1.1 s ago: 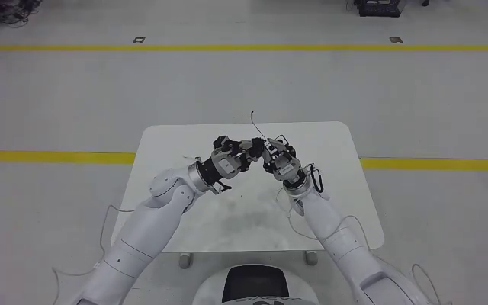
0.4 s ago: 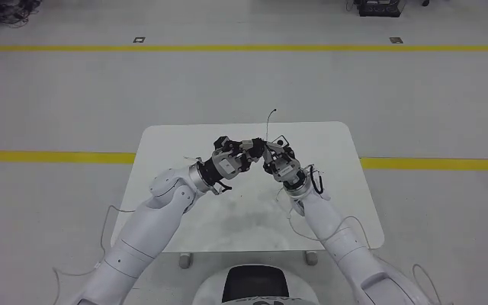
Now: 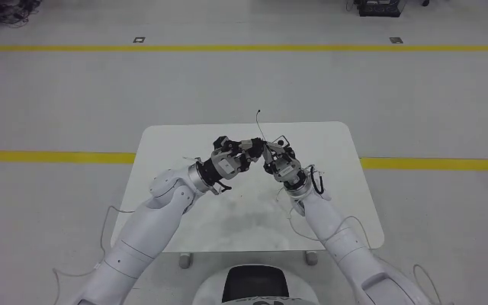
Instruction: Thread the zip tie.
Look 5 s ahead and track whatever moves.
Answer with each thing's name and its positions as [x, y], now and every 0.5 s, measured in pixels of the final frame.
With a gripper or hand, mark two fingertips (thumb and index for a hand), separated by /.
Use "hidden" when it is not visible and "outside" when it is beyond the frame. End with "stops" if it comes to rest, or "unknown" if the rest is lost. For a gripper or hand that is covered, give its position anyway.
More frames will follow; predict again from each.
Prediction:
black zip tie: [261, 127] [260, 128] [260, 130] [262, 133] [265, 135] [266, 135] [268, 136] [269, 136] [270, 136] stops
robot's right gripper: [266, 143]/[265, 143] [267, 142]/[266, 142] [270, 140]/[269, 140] [272, 138]/[272, 139] [276, 137]/[276, 137] [278, 137]/[278, 137] [280, 136]/[280, 137] [282, 136]/[282, 136] [283, 135]/[283, 135] [285, 135]/[284, 135] [288, 134]/[288, 134]

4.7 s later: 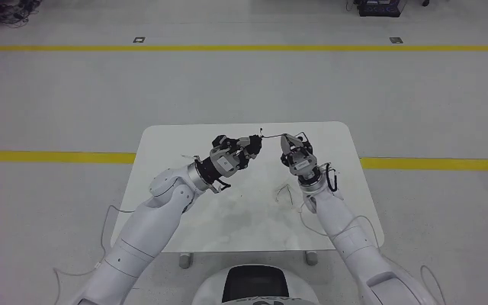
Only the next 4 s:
black zip tie: [272, 136] [275, 136] [277, 136] [277, 138] [274, 144] [276, 144] [274, 142] [265, 132] [258, 124]
robot's left gripper: [261, 139]/[261, 139] [261, 139]/[261, 139] [261, 139]/[261, 139] [261, 139]/[261, 139] [261, 139]/[261, 139] [261, 139]/[261, 139] [261, 139]/[261, 139] [248, 124]/[248, 124] [243, 120]/[243, 120]
robot's right gripper: [285, 134]/[285, 135] [289, 134]/[288, 134] [292, 134]/[291, 134] [294, 134]/[293, 135] [276, 151]/[275, 151] [271, 155]/[270, 156] [300, 137]/[285, 146] [329, 131]/[288, 150] [345, 122]/[303, 139]

